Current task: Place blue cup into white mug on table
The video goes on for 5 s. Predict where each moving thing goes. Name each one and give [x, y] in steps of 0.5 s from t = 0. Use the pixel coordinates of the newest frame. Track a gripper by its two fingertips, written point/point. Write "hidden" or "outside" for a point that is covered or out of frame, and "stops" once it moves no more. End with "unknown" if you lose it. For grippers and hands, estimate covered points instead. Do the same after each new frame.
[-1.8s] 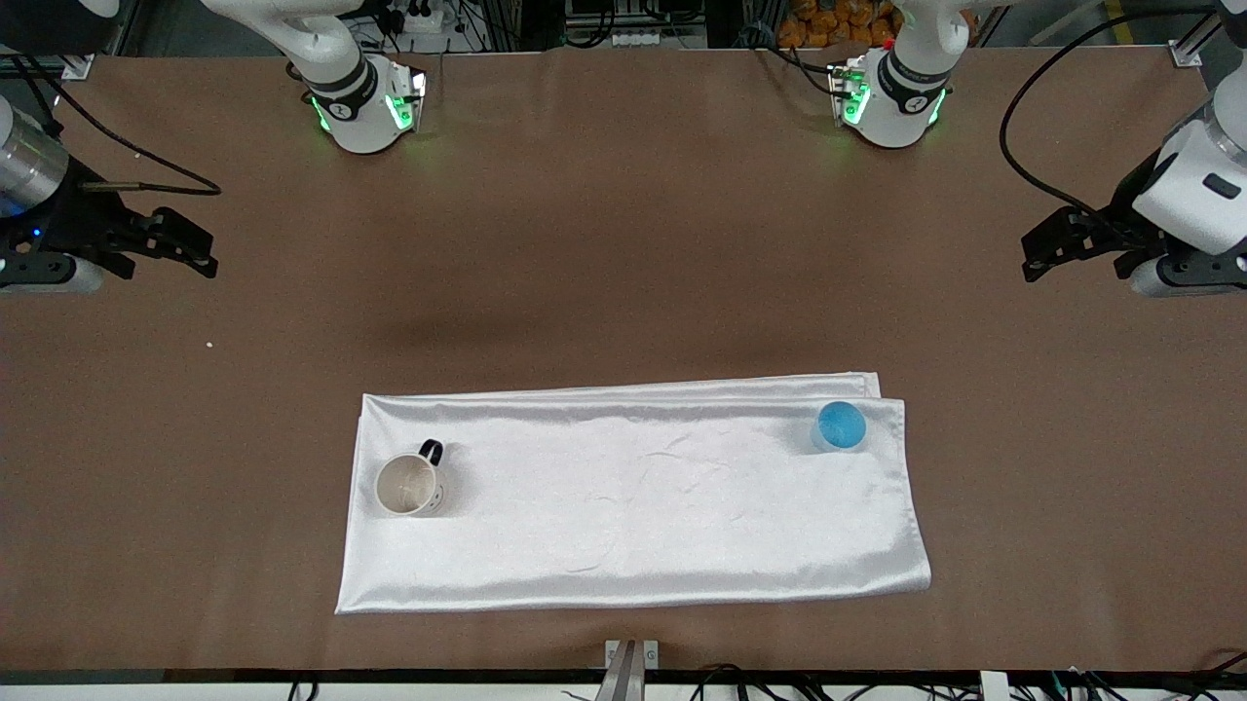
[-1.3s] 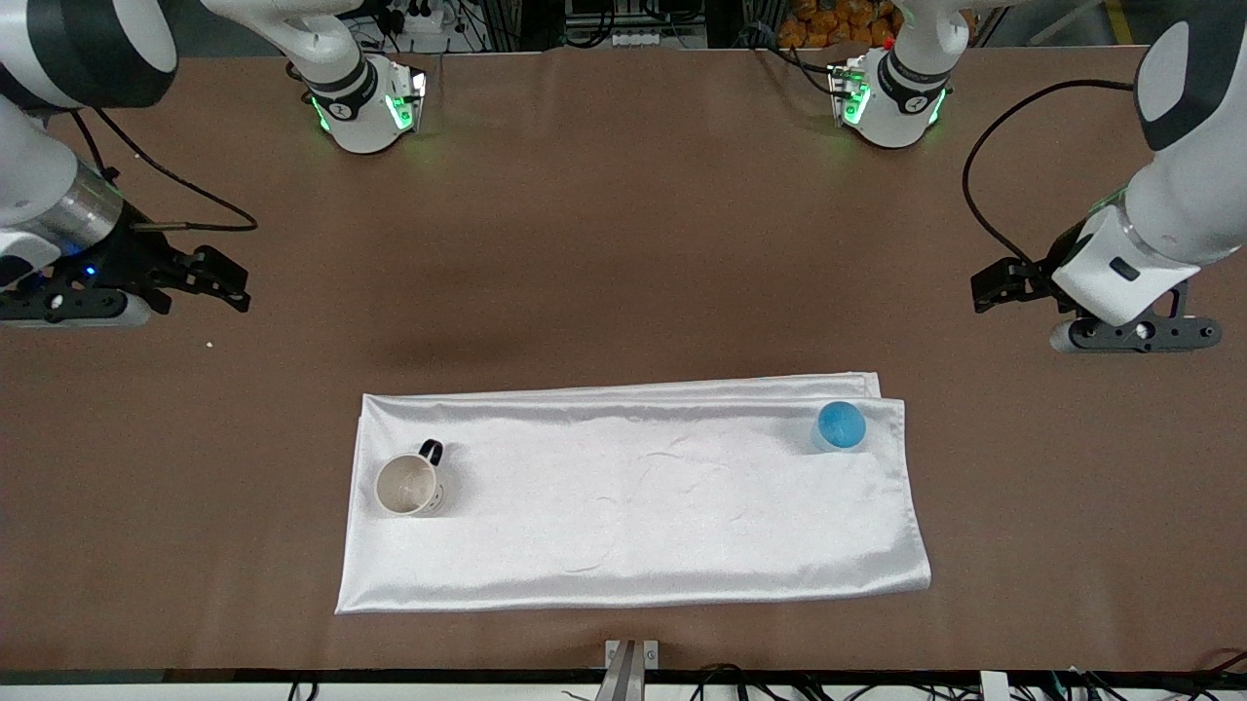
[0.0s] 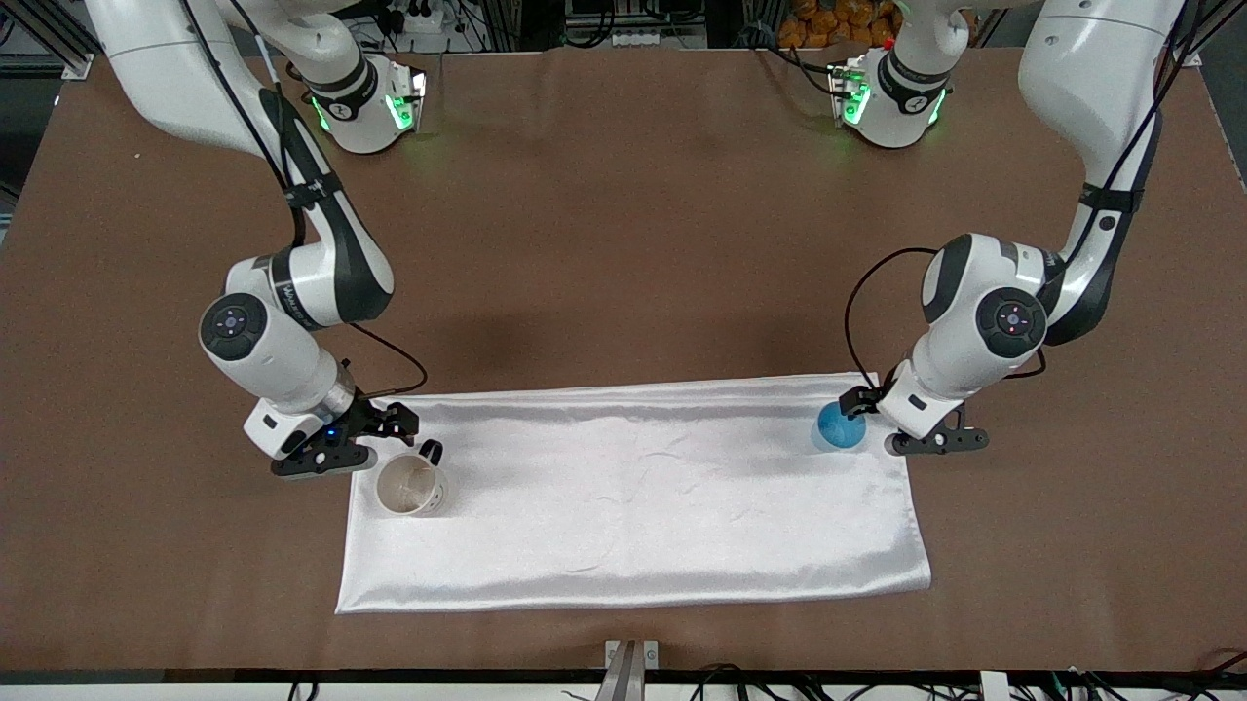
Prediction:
white mug with black handle: [409, 483] [409, 483] [408, 485] [405, 495] [403, 507] [400, 499] [406, 454] [411, 409] [471, 358] [512, 313] [555, 271]
blue cup: [840, 426] [840, 426] [839, 426] [833, 423] [833, 426] [835, 434] [829, 432] [824, 430] [811, 405] [801, 393] [766, 384]
robot's left gripper: [851, 415]/[906, 411] [838, 421]/[891, 417] [842, 423]/[867, 421] [851, 423]/[853, 422] [850, 427]/[852, 427] [855, 436]/[858, 436] [857, 436]/[859, 436] [846, 430]/[848, 430] [834, 405]/[836, 405] [825, 395]/[828, 395] [791, 385]/[793, 384]
robot's right gripper: [352, 449]/[408, 441] [383, 457]/[436, 451] [389, 463]/[440, 459] [384, 475]/[435, 472] [403, 481]/[421, 480] [408, 482]/[412, 482] [395, 455]/[400, 455] [423, 385]/[427, 384] [484, 336]/[489, 336] [521, 287]/[525, 287] [563, 243]/[568, 244]

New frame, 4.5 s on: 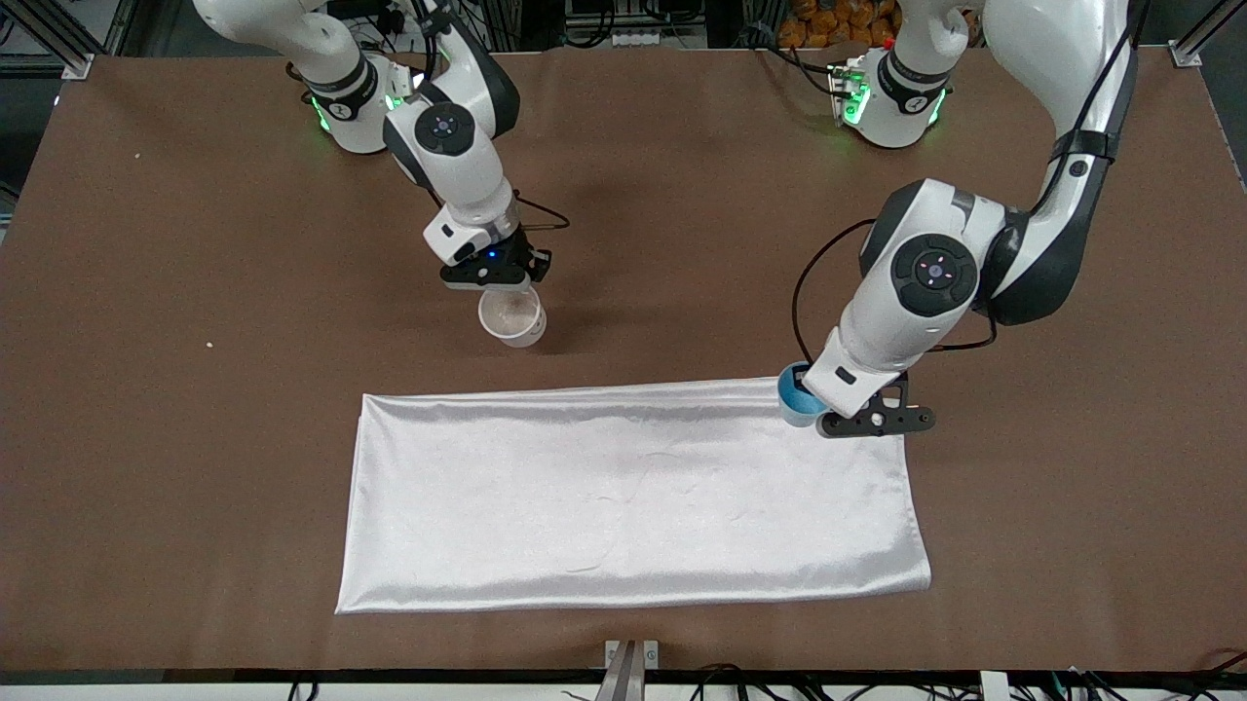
white mug with black handle: [512, 313] [555, 271] [590, 288] [596, 315] [598, 333] stops
blue cup: [801, 393] [766, 384] [746, 384] [744, 384] [741, 384] [724, 380] [689, 365] [648, 343] [602, 323] [588, 322] [589, 329]
robot's left gripper: [825, 395]/[828, 395] [791, 385]/[793, 384] [772, 383]/[774, 383] [768, 384]/[771, 384] [765, 384]/[768, 384] [759, 384]/[761, 383] [710, 356]/[712, 355] [677, 334]/[679, 334] [627, 308]/[629, 307] [607, 306]/[609, 306] [602, 313]/[612, 311]
robot's right gripper: [521, 287]/[525, 287] [563, 243]/[568, 244] [594, 264]/[598, 264] [598, 299]/[603, 299] [602, 310]/[609, 310] [581, 305]/[624, 308] [546, 298]/[603, 301] [382, 393]/[441, 392] [296, 432]/[355, 428] [325, 407]/[379, 406] [266, 368]/[320, 356]

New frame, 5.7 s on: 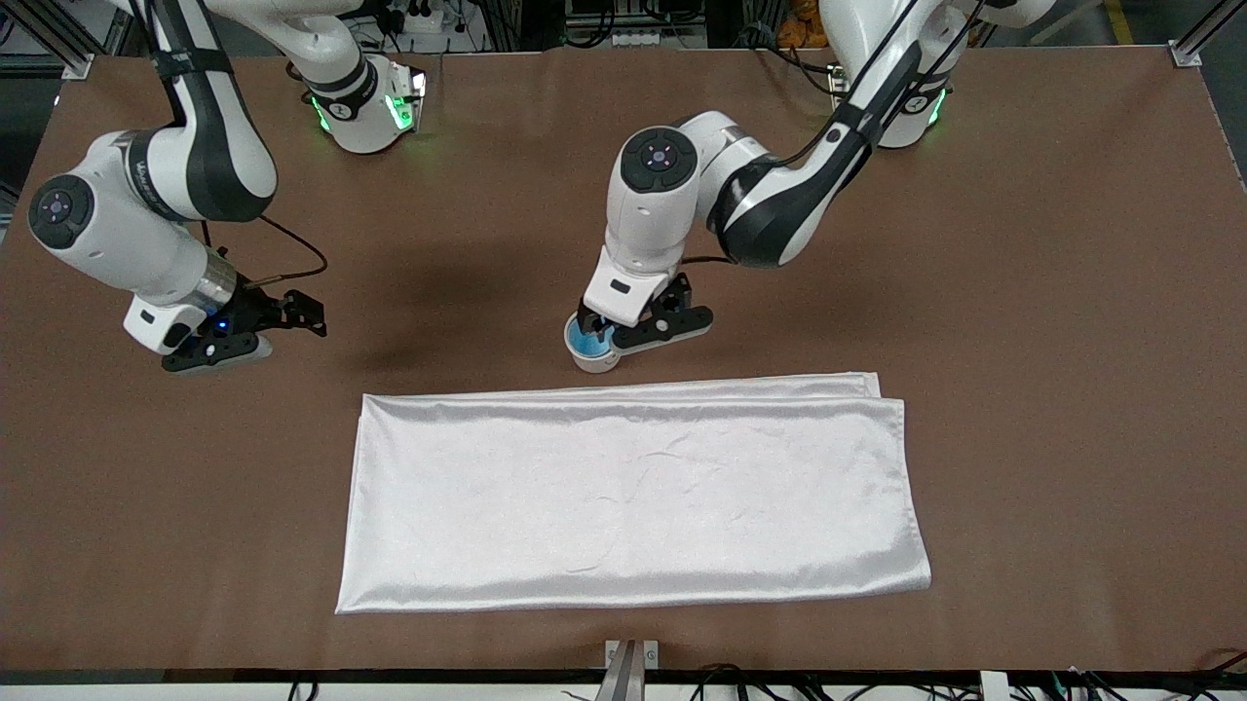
robot's left gripper: [601, 337]/[658, 321] [701, 320]/[769, 306] [848, 321]/[925, 309] [979, 315]/[1061, 308] [1046, 299]/[1130, 294] [1078, 295]/[1163, 291] [1079, 287]/[1163, 282] [1061, 293]/[1141, 290] [1057, 270]/[1138, 266] [1064, 264]/[1147, 260] [1064, 263]/[1147, 259]
robot's right gripper: [266, 345]/[321, 331] [267, 333]/[322, 319] [242, 337]/[300, 321] [203, 319]/[266, 302] [134, 278]/[208, 259] [93, 273]/[172, 256] [91, 269]/[170, 258] [83, 267]/[163, 257] stops

